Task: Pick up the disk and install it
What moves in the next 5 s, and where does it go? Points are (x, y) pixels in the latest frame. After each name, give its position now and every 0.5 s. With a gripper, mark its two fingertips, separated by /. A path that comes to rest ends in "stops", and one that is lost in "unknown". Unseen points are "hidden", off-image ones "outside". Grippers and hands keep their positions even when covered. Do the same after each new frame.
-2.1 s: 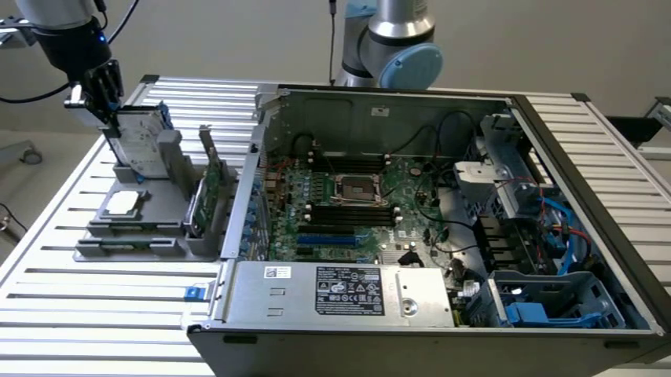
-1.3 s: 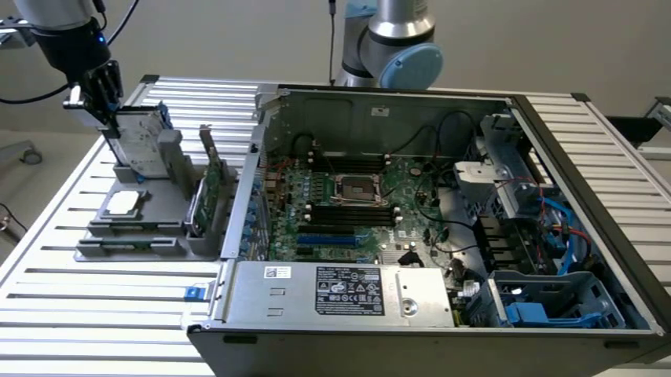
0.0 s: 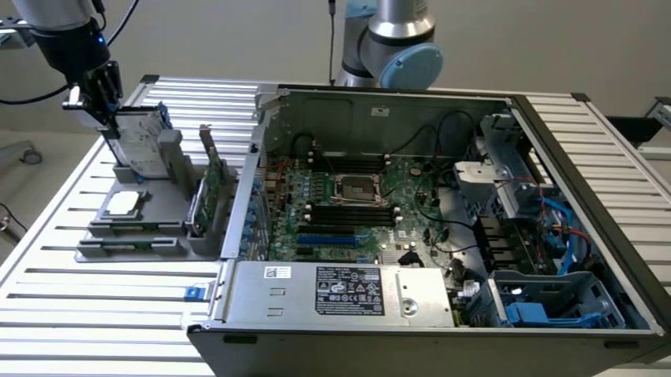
hard disk in blue caddy: (145, 145) (145, 145) (145, 145) (145, 145) (145, 145) (144, 143) (142, 139) (136, 128) (133, 116) (131, 104) (136, 92)
gripper: (119, 128)/(114, 137) (119, 129)/(114, 137) (119, 129)/(114, 137) (119, 129)/(114, 138) (119, 129)/(114, 138) (119, 129)/(114, 137) (116, 124)/(111, 132) (110, 112)/(105, 121) (106, 100)/(100, 109) (103, 87)/(98, 96) (106, 74)/(101, 82)

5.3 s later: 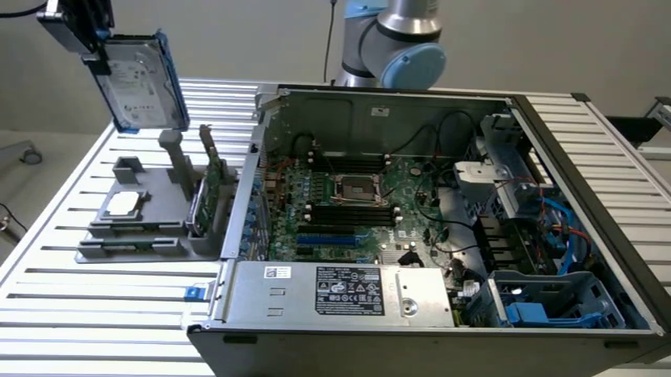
hard disk in blue caddy: (139, 85) (148, 71) (158, 58) (170, 46) (184, 37) (199, 29) (216, 27) (233, 27) (250, 28) (266, 29) (277, 32)
gripper: (110, 66)/(104, 74) (118, 51)/(112, 59) (128, 35)/(123, 43) (140, 20)/(134, 27) (153, 10)/(149, 17) (169, 3)/(164, 10) outside/(181, 5) outside/(199, 3) outside/(217, 5) (237, 1)/(235, 8) (248, 4)/(247, 12)

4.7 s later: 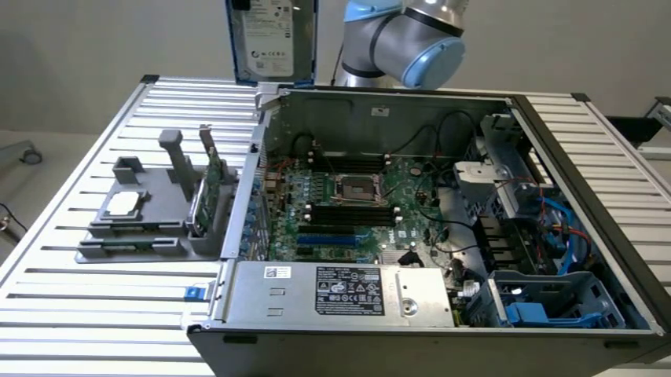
hard disk in blue caddy: (273, 29) (280, 34) (293, 38) (310, 41) (329, 45) (349, 47) (368, 50) (389, 53) (409, 55) (431, 58) (451, 61)
gripper: (243, 2)/(242, 9) (248, 7)/(247, 15) (261, 11)/(260, 19) (280, 14)/(280, 22) (299, 18)/(299, 26) (318, 21)/(320, 29) (338, 24)/(340, 32) (358, 27)/(361, 35) (378, 30)/(382, 39) (399, 33)/(404, 42) (421, 37)/(427, 46)

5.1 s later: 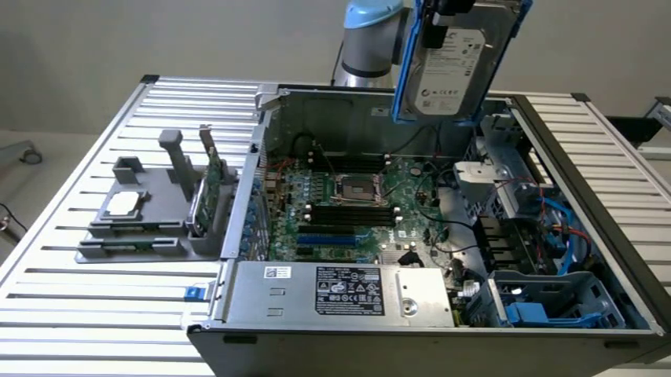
hard disk in blue caddy: (455, 62) (477, 66) (494, 70) (507, 75) (519, 80) (531, 85) (545, 91) (559, 98) (574, 105) (588, 114) (602, 123)
gripper: (425, 37)/(431, 47) (447, 41)/(454, 51) (465, 45)/(472, 55) (477, 51)/(486, 62) (489, 57)/(498, 68) (497, 62)/(507, 74) (509, 68)/(520, 80) (523, 75)/(535, 88) (538, 83)/(551, 97) (553, 91)/(567, 106) (564, 99)/(579, 115)

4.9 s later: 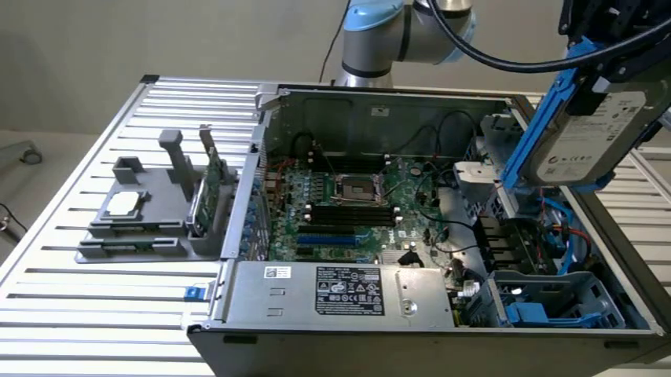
hard disk in blue caddy: (600, 121) (611, 131) (620, 141) (626, 151) (631, 162) (637, 173) (643, 186) (643, 201) (636, 209) (625, 213) (623, 213)
gripper: (563, 98)/(577, 113) (572, 106)/(588, 122) (582, 115)/(598, 132) (590, 125)/(608, 143) (596, 136)/(615, 155) (602, 146)/(621, 167) (608, 159)/(627, 181) (614, 175)/(634, 198) (598, 182)/(616, 206) (594, 185)/(613, 208) (592, 187)/(610, 210)

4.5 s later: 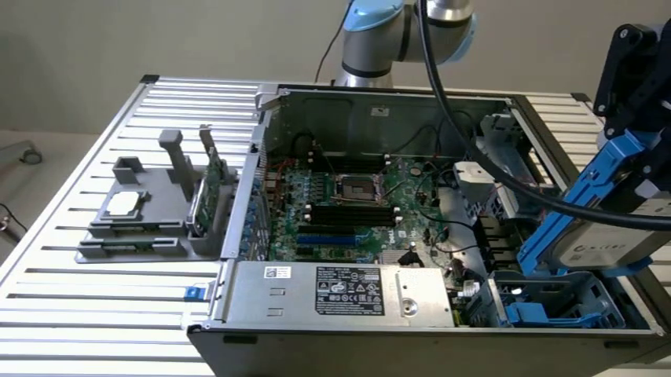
hard disk in blue caddy: (625, 213) (623, 213) (622, 214) (620, 216) (617, 220) (614, 223) (605, 231) (601, 236) (599, 239) (594, 240) (593, 241)
gripper: (594, 185)/(613, 208) (592, 187)/(610, 210) (592, 187)/(610, 210) (592, 187)/(610, 210) (590, 189)/(608, 212) (585, 195)/(602, 218) (578, 203)/(594, 226) (574, 208)/(590, 231) (573, 209)/(589, 232) (569, 210)/(584, 233) (569, 210)/(583, 233)

